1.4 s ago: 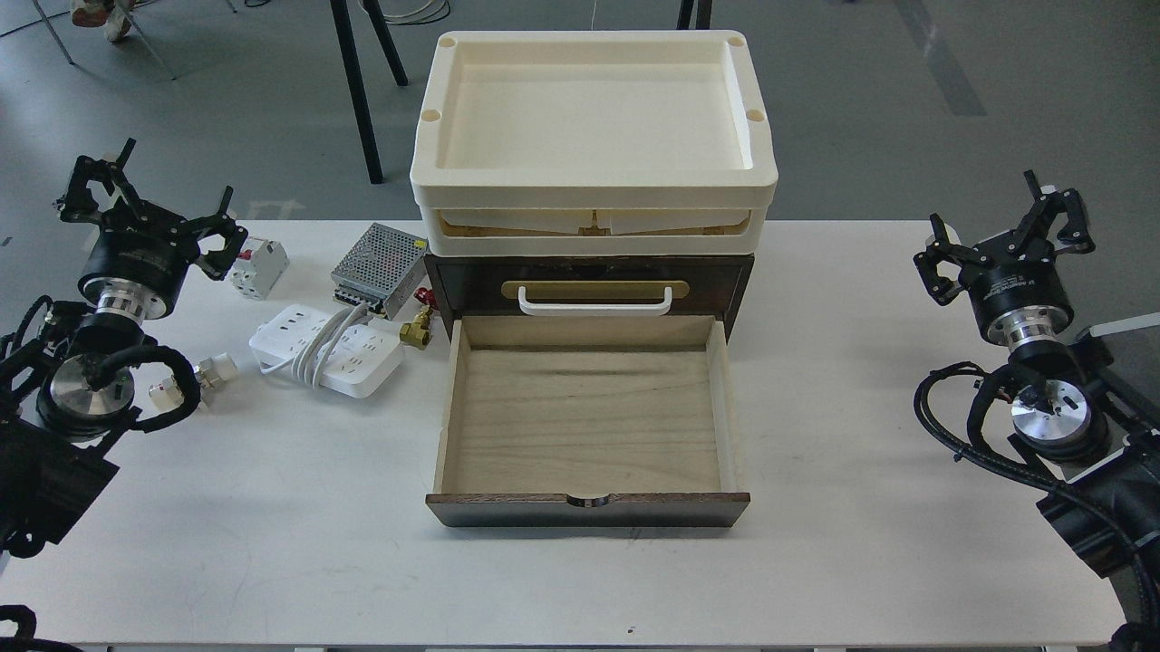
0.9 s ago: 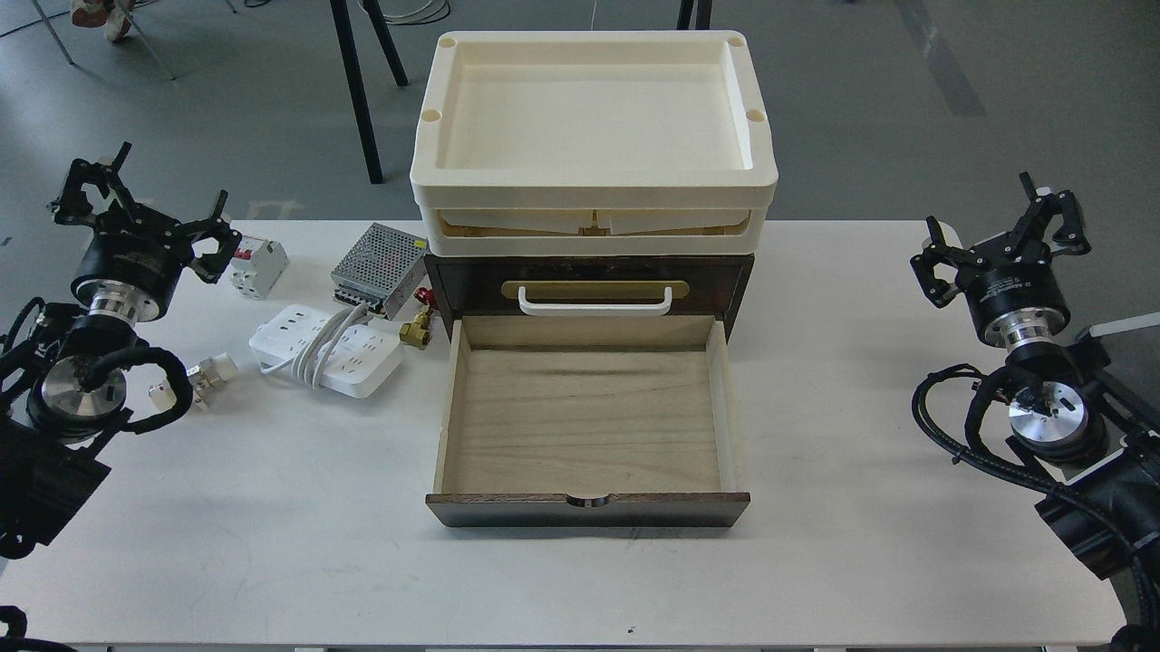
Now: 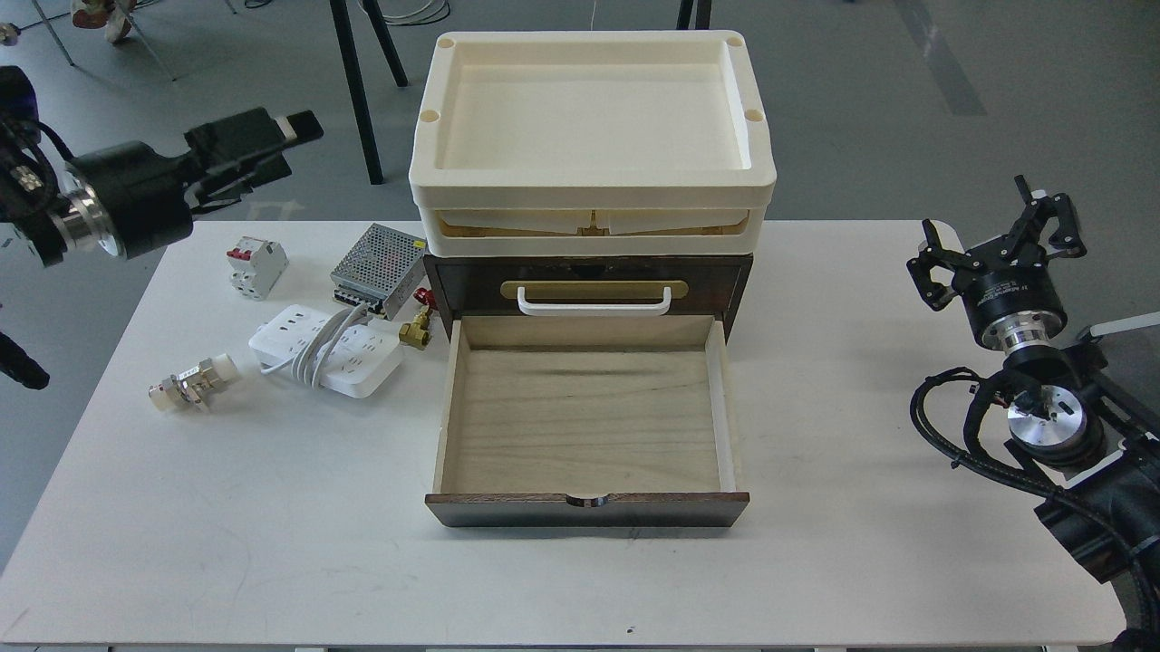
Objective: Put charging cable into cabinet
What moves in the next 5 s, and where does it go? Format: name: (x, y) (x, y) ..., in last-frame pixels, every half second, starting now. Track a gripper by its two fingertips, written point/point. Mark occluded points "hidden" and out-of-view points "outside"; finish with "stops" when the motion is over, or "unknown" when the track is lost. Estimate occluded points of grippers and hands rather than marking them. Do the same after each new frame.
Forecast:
white power strip with coiled cable: (326, 350) (326, 350) (326, 350) (328, 347) (330, 343) (299, 195) (265, 35) (533, 143) (671, 353) (626, 421) (585, 409)
robot's left gripper: (299, 119)/(281, 169) (327, 298)/(270, 276) (352, 340)/(309, 325) (341, 343)/(318, 335) (328, 340)/(328, 340) (300, 267)/(300, 267) (238, 30)/(238, 30) (507, 104)/(507, 104) (700, 378)/(700, 378) (614, 403)/(613, 402) (585, 404)/(582, 400)

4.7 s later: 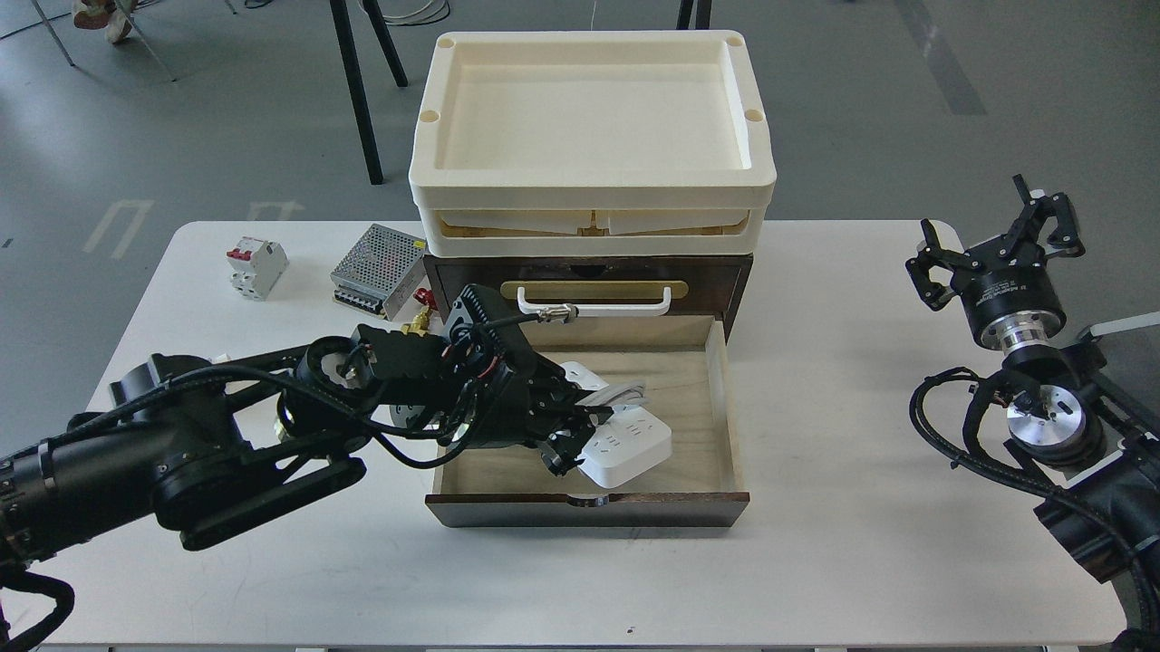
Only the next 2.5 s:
white power strip with coiled cable: (596, 422) (580, 403) (580, 416) stops
robot's left gripper: (597, 417)/(596, 416) (576, 401)/(570, 393) (622, 417)/(582, 369) (659, 32)/(652, 116) outside (182, 160)/(265, 203)

